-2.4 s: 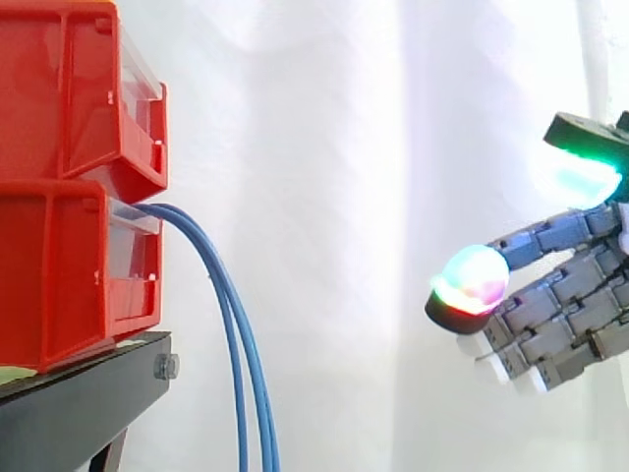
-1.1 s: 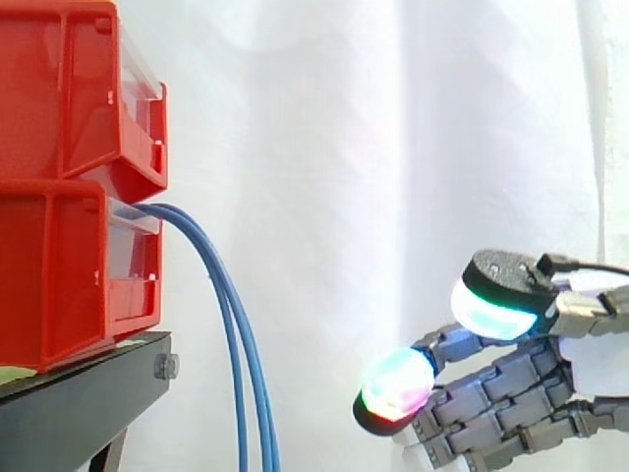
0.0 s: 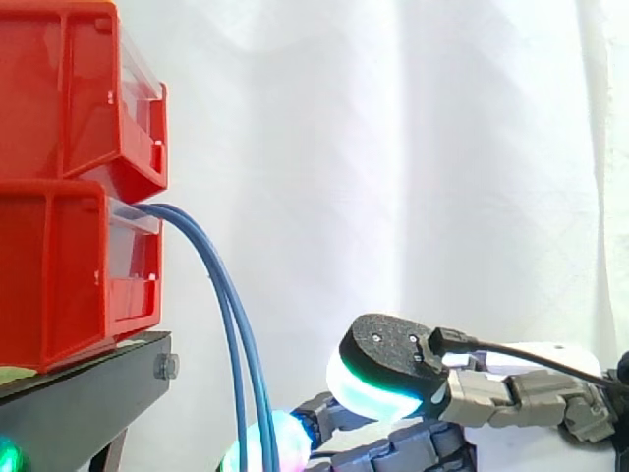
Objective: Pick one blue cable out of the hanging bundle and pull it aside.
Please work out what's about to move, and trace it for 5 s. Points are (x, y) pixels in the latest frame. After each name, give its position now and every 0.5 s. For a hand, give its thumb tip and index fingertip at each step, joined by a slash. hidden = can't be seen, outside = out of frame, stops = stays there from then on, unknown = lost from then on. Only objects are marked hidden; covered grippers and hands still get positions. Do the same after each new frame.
blue cable: (237, 304) (237, 304) (238, 304) (243, 304) (243, 304) (239, 304) (246, 303) (262, 298) (285, 287) (304, 274) (321, 263)
blue cable with yellow band: (234, 303) (234, 303) (235, 303) (243, 303) (243, 303) (240, 303) (248, 302) (265, 298) (293, 286) (321, 273) (338, 261)
blue cable: (225, 309) (226, 309) (227, 309) (238, 308) (236, 307) (234, 307) (236, 307) (247, 304) (275, 293) (293, 278) (285, 280)
robot hand with glowing fingertips: (360, 395)/(261, 441) (331, 375)/(234, 430) (302, 355)/(207, 420) (296, 316)/(211, 387) (297, 307)/(217, 377) (291, 316)/(211, 382) (284, 288)/(218, 352) (270, 246)/(216, 306) (273, 216)/(225, 266) (280, 209)/(243, 247) (294, 204)/(262, 237)

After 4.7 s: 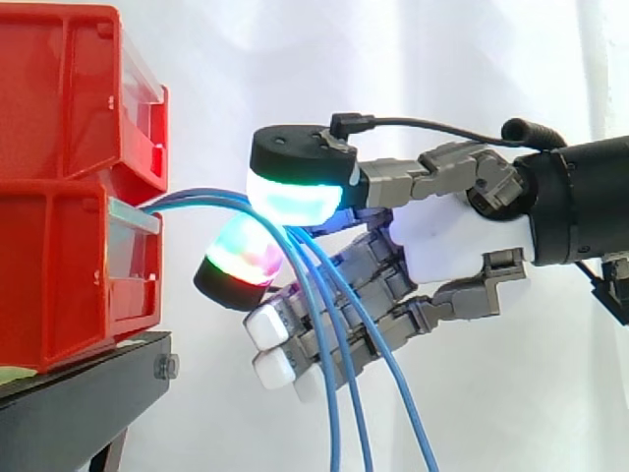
blue cable: (312, 269) (327, 258) (343, 247) (356, 237) (354, 235) (357, 233) (361, 231) (359, 235) (362, 241) (356, 248) (348, 259)
blue cable with yellow band: (332, 268) (342, 256) (353, 244) (370, 222) (350, 217) (348, 211) (352, 209) (328, 240) (294, 282) (286, 291) (284, 293)
blue cable: (300, 272) (275, 285) (250, 297) (252, 304) (241, 302) stops
robot hand with glowing fingertips: (283, 206)/(250, 240) (301, 203)/(270, 235) (319, 199)/(290, 229) (323, 164)/(297, 215) (327, 178)/(300, 214) (328, 179)/(303, 210) (325, 174)/(305, 208) (332, 182)/(311, 220) (338, 188)/(318, 233) (344, 204)/(320, 251) (344, 223)/(320, 273)

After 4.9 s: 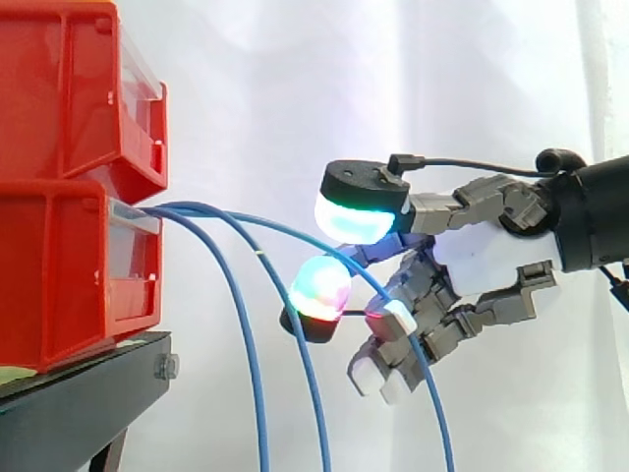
blue cable: (347, 261) (353, 254) (366, 235) (377, 236) (385, 235) (381, 237) (374, 252) (362, 285) (348, 321) (330, 339) (306, 340)
blue cable with yellow band: (284, 293) (284, 292) (292, 291) (283, 293) (282, 292) (279, 294) (272, 296) (261, 298) (252, 300) stops
robot hand with glowing fingertips: (345, 225)/(321, 277) (339, 212)/(316, 257) (340, 200)/(318, 234) (355, 206)/(332, 239) (365, 203)/(341, 238) (374, 214)/(349, 246) (392, 241)/(366, 272) (421, 293)/(395, 326) (448, 359)/(420, 390) (454, 411)/(421, 437) (454, 446)/(414, 465)

